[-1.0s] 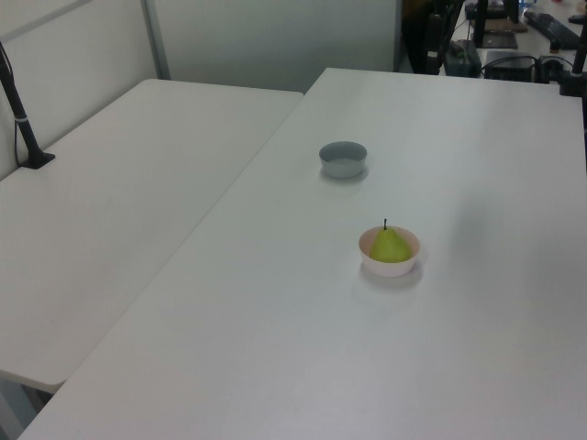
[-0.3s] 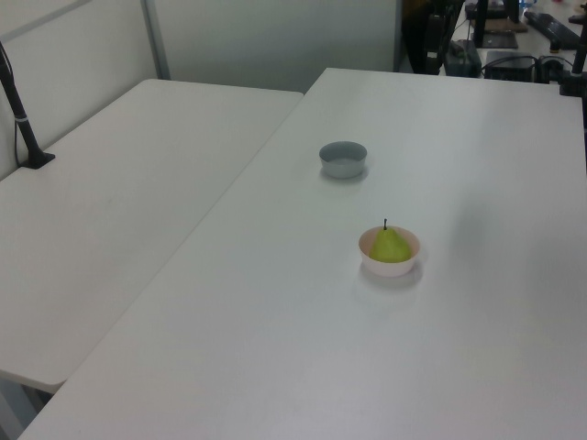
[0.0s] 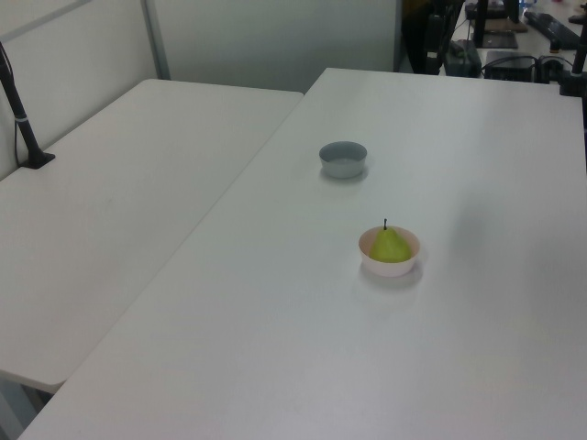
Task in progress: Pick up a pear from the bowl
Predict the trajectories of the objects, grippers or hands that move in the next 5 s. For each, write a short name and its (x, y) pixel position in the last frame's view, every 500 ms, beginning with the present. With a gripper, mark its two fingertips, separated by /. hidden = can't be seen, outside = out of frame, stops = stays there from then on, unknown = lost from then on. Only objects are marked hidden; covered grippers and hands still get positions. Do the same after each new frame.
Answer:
green pear: (390, 248) (390, 248) (390, 248) (390, 248) (390, 248) (390, 248) (390, 248) (390, 229) (399, 173) (413, 118) (430, 93)
gripper: (442, 53)/(431, 69) (433, 58)/(432, 75) (416, 83)/(425, 102) (398, 139)/(404, 160) (391, 199)/(396, 223) (387, 222)/(392, 247) (389, 237)/(392, 251) (387, 224)/(390, 239) (401, 161)/(402, 174) (416, 104)/(414, 116) (432, 83)/(433, 92)

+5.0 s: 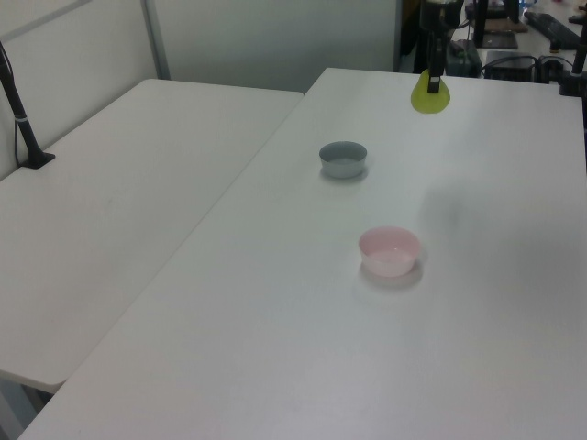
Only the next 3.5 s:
green pear: (430, 93) (424, 122) (422, 149) (422, 159) stops
gripper: (432, 83)/(433, 92) (424, 109)/(424, 118) (425, 142)/(424, 151) (426, 147)/(424, 157) (427, 115)/(422, 131) (446, 65)/(433, 79) (457, 44)/(442, 56) (452, 43)/(442, 56)

